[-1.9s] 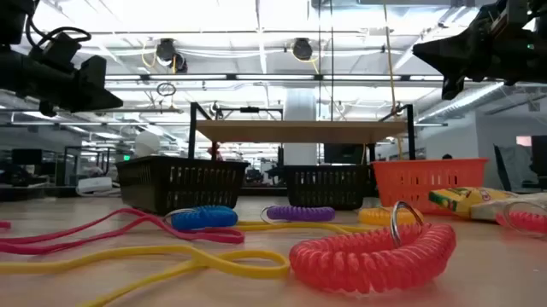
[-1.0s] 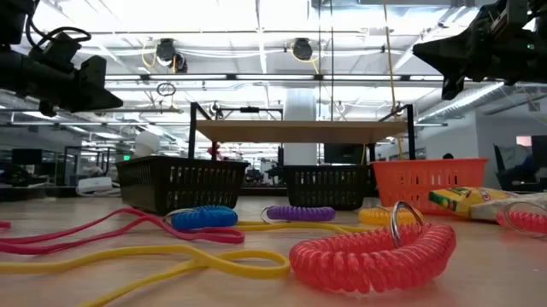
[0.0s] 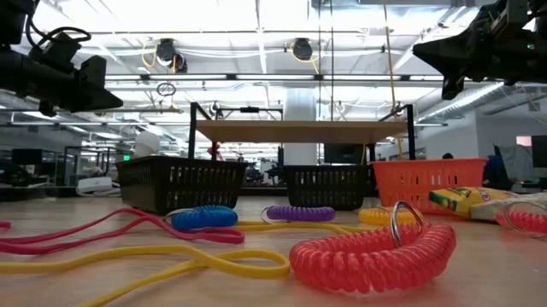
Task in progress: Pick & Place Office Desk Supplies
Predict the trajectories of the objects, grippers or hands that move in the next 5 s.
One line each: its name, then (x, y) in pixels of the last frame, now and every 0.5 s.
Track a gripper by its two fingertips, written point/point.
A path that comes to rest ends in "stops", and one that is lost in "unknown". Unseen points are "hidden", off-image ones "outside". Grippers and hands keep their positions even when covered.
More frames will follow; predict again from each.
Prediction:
robot's left gripper: (121, 102)/(122, 102) (121, 102)/(122, 102) (125, 98)/(126, 97) (137, 64)/(137, 63) (141, 75)/(140, 74) (146, 60)/(146, 60) (125, 85)/(124, 82) (123, 125)/(125, 102) (131, 153)/(145, 129) (108, 194)/(124, 190) (121, 220)/(134, 223)
robot's right gripper: (415, 72)/(415, 72) (415, 72)/(415, 72) (415, 72)/(415, 72) (416, 66)/(416, 66) (410, 77)/(410, 77) (410, 73)/(410, 73) (409, 75)/(409, 75) (408, 75)/(408, 75) (409, 73)/(409, 73) (408, 77)/(408, 77) (407, 81)/(407, 81)

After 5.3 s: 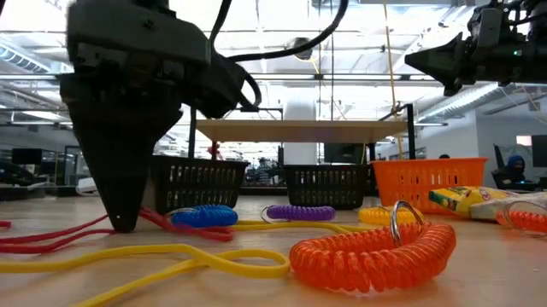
pink rubber band: (115, 230) hidden hidden (116, 28) (107, 71) (123, 60) (138, 50) (157, 81) (166, 131) hidden hidden
robot's left gripper: (116, 224)/(117, 224) (151, 85)/(151, 84) outside (118, 22)/(118, 22) (110, 56)/(110, 56) (110, 56)/(110, 56) (140, 21)/(140, 21) (161, 73)/(161, 73) (171, 123)/(171, 123) (168, 157)/(168, 157) (168, 159)/(167, 159)

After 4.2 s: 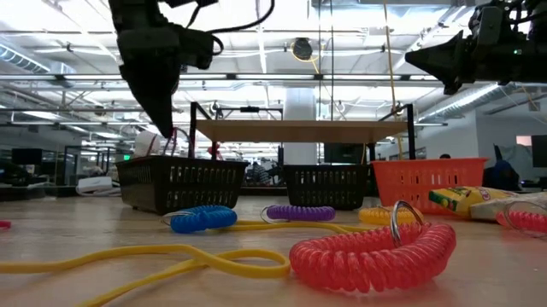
robot's left gripper: (171, 137)/(171, 137) (167, 159)/(167, 159) (169, 156)/(168, 156) (172, 63)/(170, 56) outside (153, 1)/(153, 1) (151, 38)/(150, 38) (154, 83)/(154, 83) (151, 102)/(151, 102) (147, 116)/(147, 116) (146, 124)/(146, 124)

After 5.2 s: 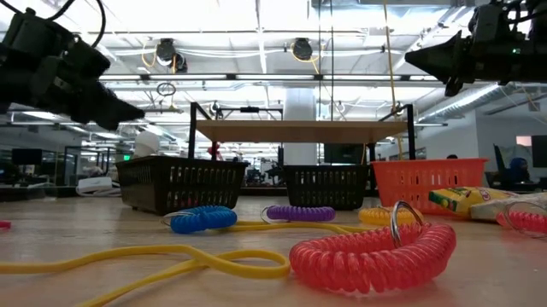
robot's right gripper: (407, 78)/(407, 78) (407, 78)/(407, 78) (401, 85)/(401, 85) (393, 73)/(393, 73) (393, 61)/(389, 69) (449, 74)/(426, 94) (519, 87)/(472, 108) outside/(536, 154) outside outside outside

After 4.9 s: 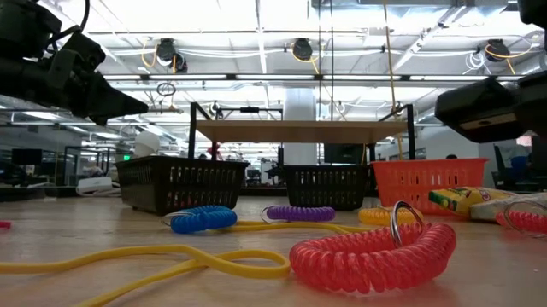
pink rubber band: hidden hidden hidden (523, 249) (523, 249) (523, 249) (523, 249) (523, 249) (518, 229) (494, 122) (470, 15)
red coil keychain: (527, 220) (526, 220) (525, 220) (521, 220) (513, 222) (505, 223) (496, 223) stops

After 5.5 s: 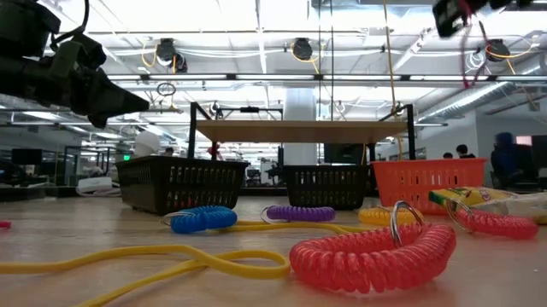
pink rubber band: (472, 36) (452, 73) (435, 99) (427, 100) (376, 72) (312, 53) (264, 75) (219, 112) (211, 120) stops
robot's right gripper: outside (436, 36)/(436, 36) (433, 67)/(433, 67) (422, 70)/(422, 70) (374, 42)/(374, 42) (312, 29)/(312, 29) (255, 39)/(255, 39) (214, 73)/(214, 73) (206, 106)/(206, 106) (200, 92)/(200, 92) (200, 93)/(201, 95)

